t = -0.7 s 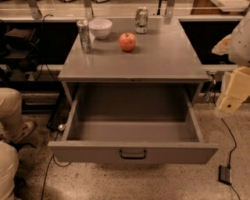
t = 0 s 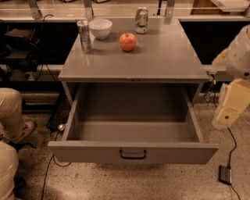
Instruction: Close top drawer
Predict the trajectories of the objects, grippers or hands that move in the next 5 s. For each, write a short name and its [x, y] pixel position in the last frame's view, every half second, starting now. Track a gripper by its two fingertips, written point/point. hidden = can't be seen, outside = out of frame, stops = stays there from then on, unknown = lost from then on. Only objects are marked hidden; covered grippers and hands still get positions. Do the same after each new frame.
gray top drawer: [133, 123] [133, 123] [133, 123] [133, 123] [133, 123] [133, 123] [133, 123] [133, 122] [133, 118] [133, 116] [133, 110]
robot gripper: [213, 64]/[217, 126] [213, 103]/[213, 155] [212, 142]/[208, 184] [200, 169]/[199, 182] [198, 174]/[197, 178] [193, 176]/[193, 179] [185, 170]/[185, 172] [179, 161]/[179, 163] [175, 154]/[175, 156] [170, 149]/[170, 151] [160, 140]/[160, 142]

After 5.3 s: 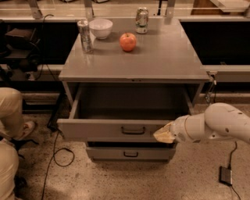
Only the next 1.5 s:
gray top drawer: [133, 107] [132, 95] [132, 92] [132, 91]
robot gripper: [154, 134]/[154, 136] [149, 126]/[149, 128] [144, 117]/[144, 119] [141, 111]/[142, 114]

